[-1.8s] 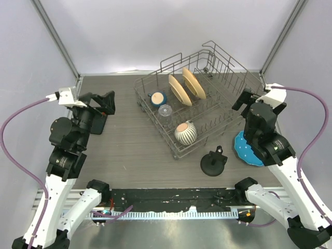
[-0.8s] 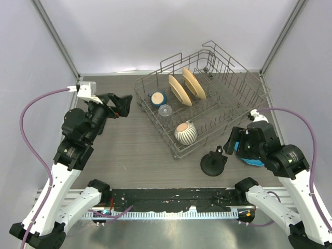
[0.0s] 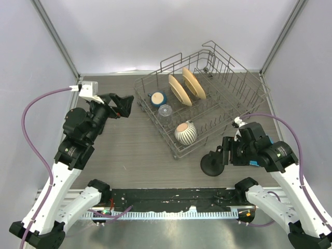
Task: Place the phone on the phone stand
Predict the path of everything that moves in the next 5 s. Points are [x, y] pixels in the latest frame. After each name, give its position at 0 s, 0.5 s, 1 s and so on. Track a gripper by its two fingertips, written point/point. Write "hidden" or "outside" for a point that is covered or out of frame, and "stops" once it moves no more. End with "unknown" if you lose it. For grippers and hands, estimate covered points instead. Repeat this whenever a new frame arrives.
black phone stand: [214, 162] [214, 162] [209, 165] [192, 166] [167, 164] [151, 148] [148, 137] [145, 139] stops
robot's left gripper: [113, 94]/[132, 96] [114, 94]/[134, 96] [115, 94]/[134, 96] [109, 94]/[129, 94] [95, 96]/[116, 93] [76, 105]/[96, 96] [79, 104]/[99, 95] [87, 101]/[107, 94] [98, 99]/[118, 94] [103, 120]/[121, 114] [128, 146]/[141, 136]
robot's right gripper: [217, 161]/[229, 161] [222, 161]/[227, 161] [225, 161]/[227, 161] [212, 158]/[213, 158] [183, 163]/[184, 163] [160, 132]/[161, 132] [153, 136]/[155, 135] [148, 138]/[149, 138] [144, 136]/[150, 135] [149, 135]/[164, 129] [168, 134]/[183, 127]

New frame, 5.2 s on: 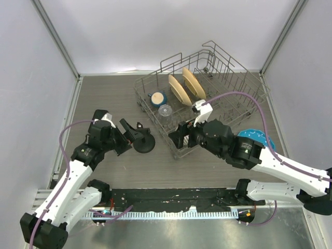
robot's left gripper: [131, 146]/[142, 135] [132, 135]/[138, 125] [139, 133]/[143, 123] [143, 133]/[144, 128] [144, 132]/[144, 129] [141, 138]/[143, 128] [125, 140]/[134, 129] [91, 131]/[108, 120] [82, 120]/[93, 106] [80, 126]/[90, 113] [92, 125]/[103, 113]

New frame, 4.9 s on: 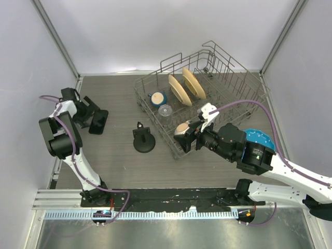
black phone: [99, 122] [104, 121] [105, 121] [106, 120] [106, 120] [103, 115] [106, 101] [114, 96] [122, 94] [145, 98] [167, 103]
robot's left gripper: [90, 125]/[101, 113] [97, 126]/[111, 118] [99, 124]/[114, 118] [99, 125]/[114, 118] [102, 124]/[113, 118] [99, 122]/[110, 114] [98, 102]/[108, 93] [118, 97]/[129, 93] [121, 97]/[132, 93] [128, 98]/[141, 95] [148, 94]/[152, 100]
robot's right gripper: [175, 136]/[188, 125] [174, 137]/[187, 126] [170, 136]/[184, 126] [164, 133]/[181, 126] [167, 131]/[186, 126] [163, 133]/[182, 127] [141, 127]/[158, 118] [132, 109]/[147, 103] [129, 107]/[136, 104] [137, 108]/[138, 107] [169, 115]/[171, 114]

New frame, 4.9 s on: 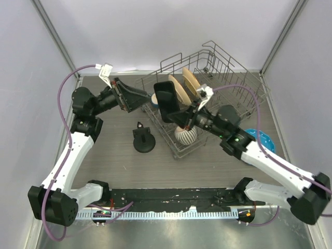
black phone: [167, 102] [167, 114] [166, 121] [164, 121] [163, 121] [149, 119] [126, 133] [115, 137] [116, 134] [127, 131] [139, 131]
black phone stand: [144, 140] [144, 140] [144, 140] [144, 140] [144, 140] [144, 140] [144, 140] [144, 140] [144, 140] [141, 144] [141, 146]
robot's left gripper: [147, 93]/[150, 98] [163, 111]/[160, 124] [163, 112]/[160, 119] [163, 111]/[162, 115] [163, 111]/[163, 113] [153, 108]/[154, 109] [121, 125]/[123, 126] [110, 127]/[113, 127] [114, 125]/[116, 125] [127, 120]/[129, 121] [139, 124]/[140, 125]
robot's right gripper: [168, 115]/[169, 114] [170, 128]/[171, 126] [169, 136]/[169, 135] [165, 134]/[165, 132] [164, 133]/[164, 131] [166, 135]/[171, 127] [155, 139]/[163, 132] [149, 132]/[158, 128] [147, 132]/[151, 130] [145, 133]/[146, 132] [146, 134]/[147, 133]

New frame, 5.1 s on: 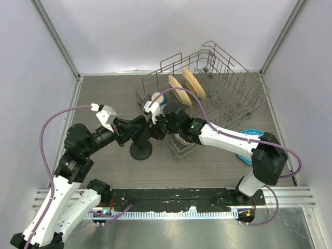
black phone: [140, 131] [142, 139] [147, 135] [146, 137] [145, 138] [145, 138] [148, 138] [149, 140] [147, 140] [142, 137] [135, 132]
black phone stand: [141, 146] [143, 152] [139, 149] [138, 152] [138, 152] [138, 152] [138, 154] [139, 154] [138, 150] [138, 145] [138, 142]
robot's left gripper: [139, 123]/[141, 125] [146, 131]/[147, 134] [154, 127]/[154, 130] [154, 131]/[155, 134] [153, 133]/[153, 135] [153, 132]/[153, 135] [155, 131]/[156, 134] [157, 134]/[157, 137] [156, 133]/[156, 136] [148, 130]/[149, 132] [132, 126]/[134, 127]
robot's right gripper: [146, 134]/[147, 133] [148, 136]/[148, 135] [144, 134]/[144, 133] [144, 135]/[144, 134] [144, 134]/[144, 133] [144, 134]/[144, 133] [147, 132]/[147, 131] [146, 131]/[146, 130] [146, 130]/[147, 129] [149, 126]/[149, 125] [144, 125]/[144, 125]

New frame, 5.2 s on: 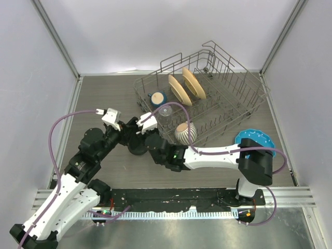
black phone: [133, 131] [128, 128] [129, 135] [141, 149] [146, 154] [145, 152] [144, 148] [142, 145] [137, 140] stops
black phone stand: [137, 142] [129, 141] [131, 145] [144, 159] [151, 161] [149, 158] [144, 152] [142, 148] [139, 149] stops
robot's left gripper: [132, 125]/[134, 125] [129, 121]/[131, 122] [128, 126]/[130, 127] [142, 142]/[144, 144] [148, 145]/[149, 147] [148, 144]/[149, 147] [144, 138]/[146, 140] [141, 131]/[143, 133] [137, 128]/[139, 129] [137, 128]/[139, 129] [131, 126]/[142, 130]
robot's right gripper: [142, 125]/[143, 125] [136, 126]/[136, 126] [159, 110]/[160, 110] [149, 150]/[151, 135] [149, 156]/[147, 144] [149, 154]/[148, 148] [141, 149]/[144, 143] [144, 145]/[153, 133] [160, 139]/[168, 125] stops

